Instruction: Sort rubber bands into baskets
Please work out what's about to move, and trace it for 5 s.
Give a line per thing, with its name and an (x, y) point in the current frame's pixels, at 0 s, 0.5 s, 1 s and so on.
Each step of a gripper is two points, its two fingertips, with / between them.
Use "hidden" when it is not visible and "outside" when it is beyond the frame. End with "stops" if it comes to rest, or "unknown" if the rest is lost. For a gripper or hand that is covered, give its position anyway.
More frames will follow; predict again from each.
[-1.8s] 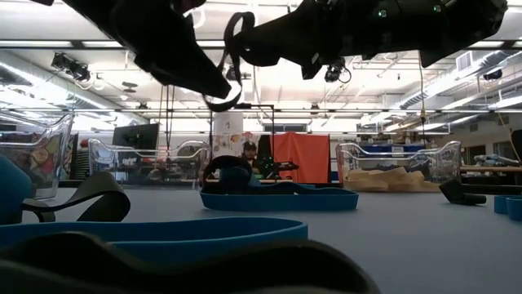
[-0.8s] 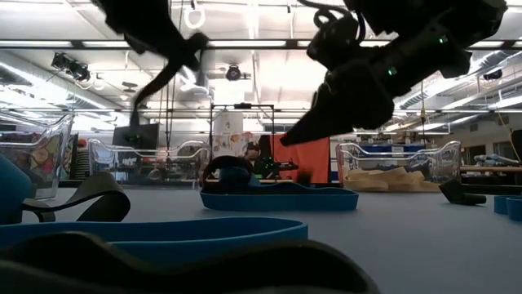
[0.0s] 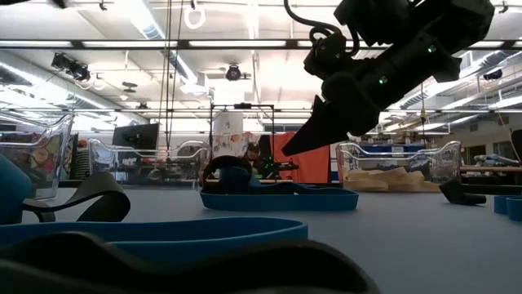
long black rubber band: (37, 0) (18, 65) hidden hidden hidden hidden hidden hidden hidden hidden hidden
small black rubber band: (227, 173) (227, 173) (227, 173) (227, 173) (227, 173) (227, 173) (226, 173) (226, 172) (223, 157) (217, 132) (212, 107)
blue rubber band: (241, 181) (241, 181) (241, 181) (241, 181) (241, 181) (241, 181) (241, 182) (241, 183) (238, 176) (234, 164) (230, 151)
robot's left gripper: (58, 6)/(58, 6) outside outside outside (38, 36)/(20, 27) (110, 5)/outside (160, 70)/(156, 65) (179, 104)/(175, 99) (196, 83)/(190, 68) (201, 105)/(198, 96) (206, 104)/(206, 101)
robot's right gripper: (283, 153)/(286, 153) (252, 152)/(256, 156) (236, 138)/(236, 144) (239, 155)/(239, 155) (232, 140)/(233, 142) (220, 142)/(227, 142) (228, 149)/(233, 147) (225, 176)/(228, 174) (222, 142)/(224, 142) (213, 109)/(215, 110) (211, 108)/(213, 109)

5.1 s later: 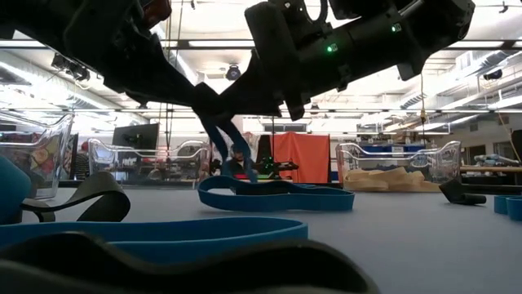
small black rubber band: (211, 104) (164, 89) (117, 74) (69, 59) (24, 31) hidden hidden hidden hidden hidden hidden
blue rubber band: (228, 150) (224, 166) (220, 181) (215, 196) stops
small black rubber band: (308, 187) (308, 187) (308, 187) (308, 187) (313, 187) (320, 187) (320, 187) (332, 184) (323, 176) (309, 157) (295, 137)
robot's left gripper: (206, 103)/(206, 102) (197, 85)/(197, 84) (148, 65)/(148, 65) (62, 49)/(62, 49) outside outside outside (27, 101)/(15, 97) (94, 80)/(90, 68) (202, 65)/(202, 57) (260, 102)/(263, 95)
robot's right gripper: (211, 108)/(213, 109) (217, 127)/(227, 130) (260, 173)/(269, 168) (297, 191)/(301, 183) (299, 178)/(303, 171) (317, 163)/(320, 156) (334, 187)/(331, 179) (340, 204)/(338, 199) (323, 192)/(323, 191) (286, 154)/(286, 154) (285, 142)/(285, 142)

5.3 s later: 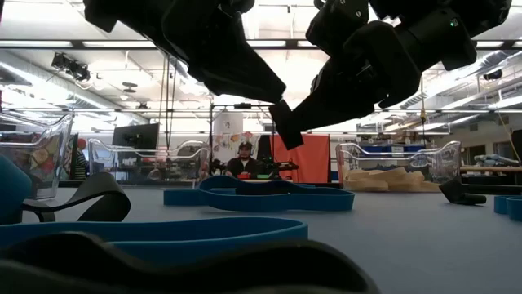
long blue rubber band: (276, 197) (276, 197) (276, 197) (276, 197) (279, 196) (310, 220) stops
small black rubber band: (286, 124) (285, 122) (279, 121) (251, 107) (197, 56) (20, 34) hidden hidden hidden hidden hidden
robot's left gripper: (281, 99)/(284, 90) (285, 107)/(287, 100) (284, 106)/(284, 105) (256, 93)/(256, 92) (199, 45)/(199, 44) (41, 16)/(39, 14) outside outside outside (60, 51)/(57, 38) (90, 41)/(90, 27)
robot's right gripper: (278, 131)/(278, 131) (274, 125)/(274, 125) (274, 125)/(274, 126) (310, 179)/(311, 178) (323, 190)/(322, 190) (310, 125)/(300, 133) (288, 167)/(286, 170) (284, 167)/(286, 172) (282, 177)/(287, 181) (265, 162)/(269, 170) (264, 181)/(267, 185)

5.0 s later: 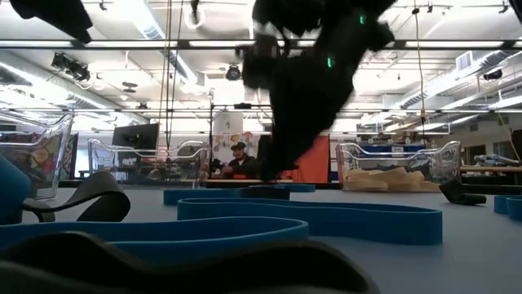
small black rubber band: (265, 194) (261, 194) (232, 149) (205, 101) (190, 52) (181, 47) (88, 23) hidden hidden hidden hidden
small black rubber band: hidden hidden hidden (5, 208) (5, 208) (5, 208) (5, 208) (5, 208) (5, 208) (15, 190) (32, 160)
robot's left gripper: (90, 41)/(90, 27) (124, 32)/(122, 18) (163, 63)/(161, 57) (176, 65)/(168, 57) (188, 55)/(180, 47) (175, 57)/(174, 57) (91, 25)/(91, 24) outside outside outside outside
robot's right gripper: (264, 181)/(267, 185) (265, 213)/(268, 207) (231, 165)/(232, 164) (205, 109)/(207, 109) (187, 59)/(189, 61) (182, 51)/(184, 53) (170, 85)/(181, 93) (58, 146)/(89, 154) outside/(31, 157) outside/(27, 200) outside

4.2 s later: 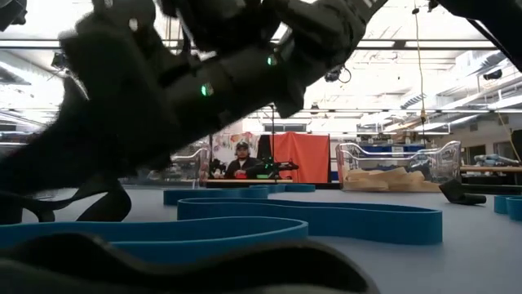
small black rubber band: (5, 208) (22, 178) (39, 148) (55, 118) (79, 53) (55, 38) (24, 38) hidden hidden hidden hidden
robot's left gripper: outside outside outside (59, 22)/outside (84, 47)/(29, 18) (53, 48)/(48, 45) outside outside outside outside (41, 36)/outside
robot's right gripper: outside/(25, 183) outside/(19, 195) (16, 197)/(17, 197) (77, 107)/(77, 107) (99, 34)/(99, 34) (93, 23)/(93, 24) (86, 57)/(107, 69) (106, 105)/(132, 115) (118, 126)/(141, 131) (84, 205)/(95, 200) (64, 176)/(69, 181)

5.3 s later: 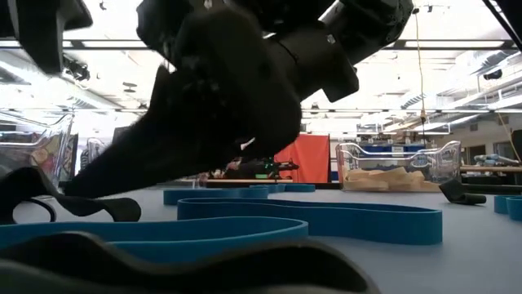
long black rubber band: (62, 201) (62, 201) (63, 201) (63, 200) (65, 200) (72, 198) (73, 198) (73, 198) (72, 198) (65, 201) (63, 206)
robot's left gripper: (55, 75)/(8, 41) outside outside outside outside outside outside (43, 73)/(43, 73) outside outside outside
robot's right gripper: (70, 190)/(85, 188) (107, 229)/(119, 220) (108, 232)/(119, 222) (110, 234)/(120, 224) (111, 235)/(121, 225) (113, 238)/(123, 228) (114, 238)/(123, 229) (120, 241)/(128, 230) (125, 246)/(132, 236) (52, 165)/(73, 186) outside/(28, 216)

